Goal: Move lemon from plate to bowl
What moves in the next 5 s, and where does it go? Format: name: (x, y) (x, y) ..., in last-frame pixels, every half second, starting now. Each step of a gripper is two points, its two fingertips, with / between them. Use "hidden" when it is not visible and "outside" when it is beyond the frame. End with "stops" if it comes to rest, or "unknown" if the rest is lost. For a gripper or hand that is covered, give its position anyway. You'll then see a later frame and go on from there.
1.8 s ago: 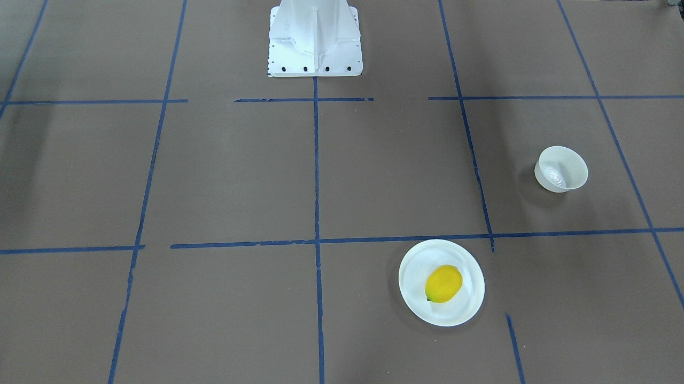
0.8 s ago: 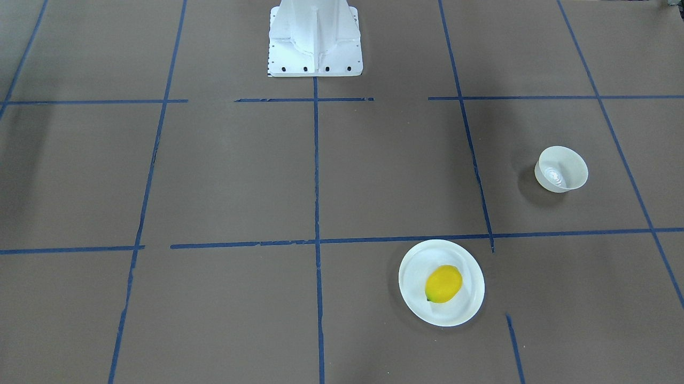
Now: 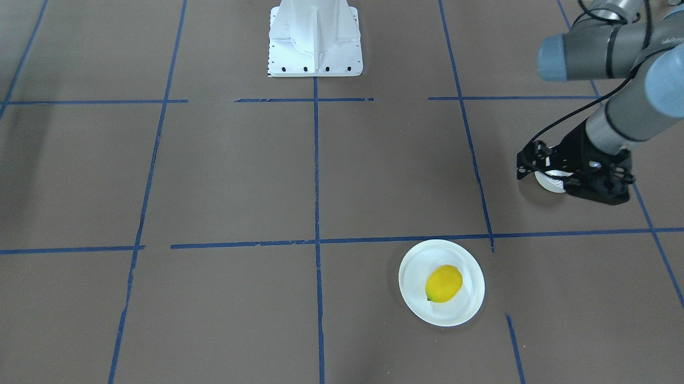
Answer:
yellow lemon: (444, 284) (444, 284) (444, 284) (444, 284) (444, 284) (444, 284) (444, 285) (472, 275) (521, 230) (564, 181) (577, 167)
robot's left gripper: (564, 184)/(522, 173) (509, 242)/(465, 235) (474, 278)/(432, 268) (463, 286)/(423, 274) (459, 291)/(420, 279) (458, 292)/(420, 280) (455, 293)/(424, 284) (483, 288)/(449, 279) (539, 231)/(506, 226) (578, 175)/(549, 175) (588, 162)/(562, 163)

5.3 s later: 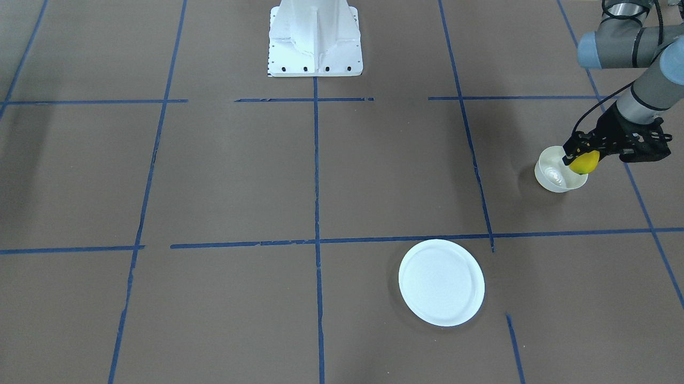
yellow lemon: (584, 159) (574, 163) (565, 167) stops
robot's left gripper: (587, 162)/(561, 163) (578, 165)/(553, 166) (583, 166)/(550, 166) (579, 162)/(546, 160) (623, 150)/(585, 144) outside/(665, 126) outside stops

